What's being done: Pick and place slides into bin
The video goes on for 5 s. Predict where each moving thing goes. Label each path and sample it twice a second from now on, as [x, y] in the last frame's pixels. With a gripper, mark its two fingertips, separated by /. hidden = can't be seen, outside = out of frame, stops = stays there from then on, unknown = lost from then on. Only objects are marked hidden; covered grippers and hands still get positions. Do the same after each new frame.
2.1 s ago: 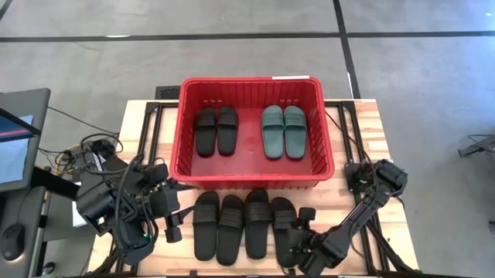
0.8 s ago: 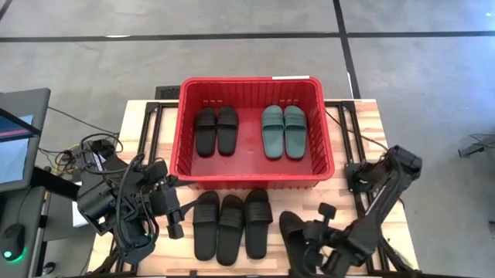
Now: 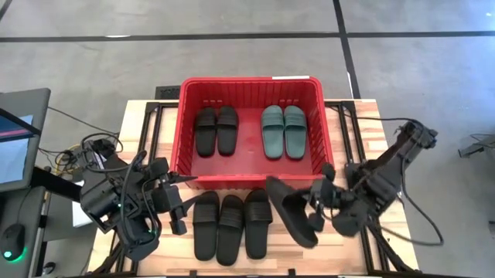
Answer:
black slide sandal: [292, 212] [289, 159] [291, 144] [293, 128] [295, 124] [296, 123] [298, 123] [299, 122] [300, 122] stops
robot's left gripper: [198, 179]/[203, 194] [198, 176]/[204, 191] [200, 167]/[207, 181] [202, 159]/[210, 173] [205, 152]/[213, 164] stops
robot's right gripper: [294, 192]/[294, 192] [294, 142]/[294, 142] [299, 113]/[299, 113] [296, 109]/[296, 109] [298, 105]/[298, 105] [295, 108]/[295, 108] [301, 104]/[301, 104] [302, 106]/[302, 106] [302, 106]/[302, 106] [303, 105]/[303, 105] [306, 112]/[307, 108]

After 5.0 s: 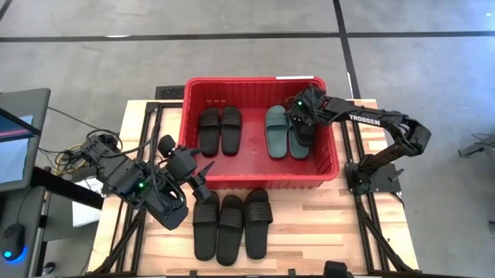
robot's left gripper: [206, 149]/[215, 161] [206, 149]/[215, 161] [206, 149]/[215, 161] [206, 149]/[215, 161] [206, 152]/[214, 165] [205, 161]/[212, 175] [202, 174]/[207, 189] [199, 181]/[204, 196] stops
robot's right gripper: [306, 112]/[307, 108] [303, 118]/[306, 109] [303, 118]/[305, 106] [301, 119]/[303, 105] [294, 162]/[295, 146] [275, 204]/[276, 187] [261, 224]/[262, 207] [260, 233]/[261, 217] [257, 226]/[259, 212] [259, 213]/[260, 207] [261, 218]/[261, 218]

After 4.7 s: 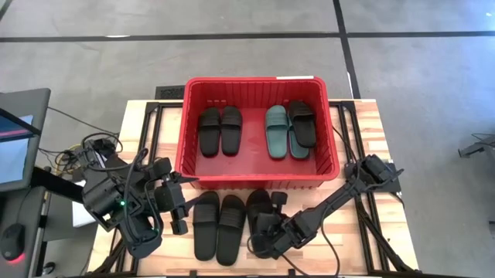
black slide sandal: [261, 223] [265, 217] [269, 210] [271, 192] [268, 138] [268, 125] [270, 127] [279, 124] stops
robot's left gripper: [199, 180]/[204, 195] [199, 179]/[204, 194] [200, 178]/[204, 193] [201, 175]/[205, 190] [205, 160]/[211, 174] [207, 152]/[214, 165] [207, 152]/[214, 165] [208, 144]/[216, 157] [208, 140]/[217, 152] stops
robot's right gripper: [260, 213]/[260, 212] [263, 219]/[263, 219] [269, 213]/[269, 213] [270, 172]/[270, 172] [271, 118]/[271, 118] [264, 111]/[264, 111] [267, 118]/[267, 118] [276, 112]/[276, 112] [274, 108]/[274, 108] [277, 108]/[277, 108] [278, 110]/[278, 108]

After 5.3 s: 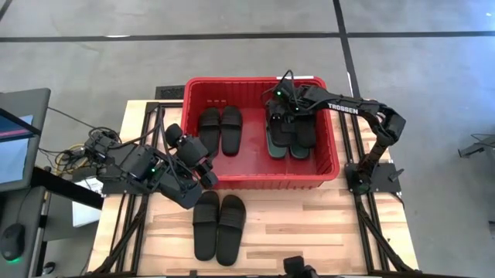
robot's right gripper: [277, 114]/[277, 111] [279, 117]/[279, 110] [281, 118]/[281, 106] [281, 122]/[280, 110] [282, 112]/[283, 104] [284, 108]/[284, 107] stops

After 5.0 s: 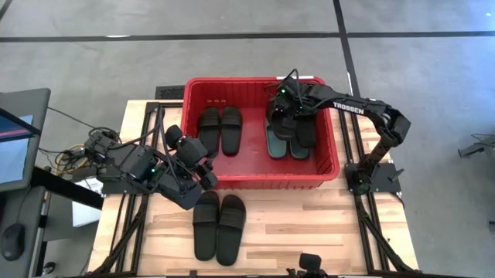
robot's right gripper: [285, 107]/[285, 107] [284, 111]/[285, 109] [284, 115]/[285, 111] [287, 120]/[289, 112] [287, 124]/[289, 112] [288, 125]/[289, 114] [290, 120]/[291, 108] [279, 120]/[278, 109] [268, 126]/[265, 117] [264, 131]/[262, 123] [265, 118]/[264, 111]

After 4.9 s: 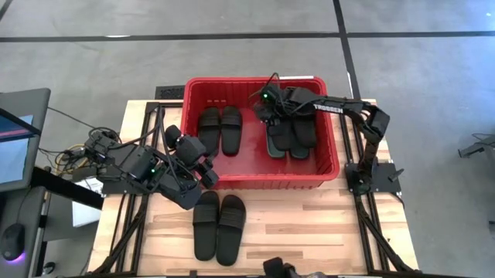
robot's left gripper: [208, 139]/[218, 150] [208, 138]/[218, 149] [208, 138]/[218, 149] [208, 139]/[218, 150] [208, 138]/[217, 150] [211, 156]/[215, 170] [199, 179]/[202, 192] [193, 199]/[195, 211] [198, 219]/[199, 231] [203, 216]/[204, 228] [206, 217]/[206, 229]
robot's right gripper: [262, 120]/[261, 113] [267, 116]/[267, 109] [263, 117]/[263, 109] [259, 118]/[258, 110] [244, 111]/[242, 101] [252, 134]/[249, 123] [259, 176]/[255, 165] [259, 201]/[257, 191] [268, 211]/[269, 201] [290, 203]/[294, 194] [292, 204]/[296, 196]

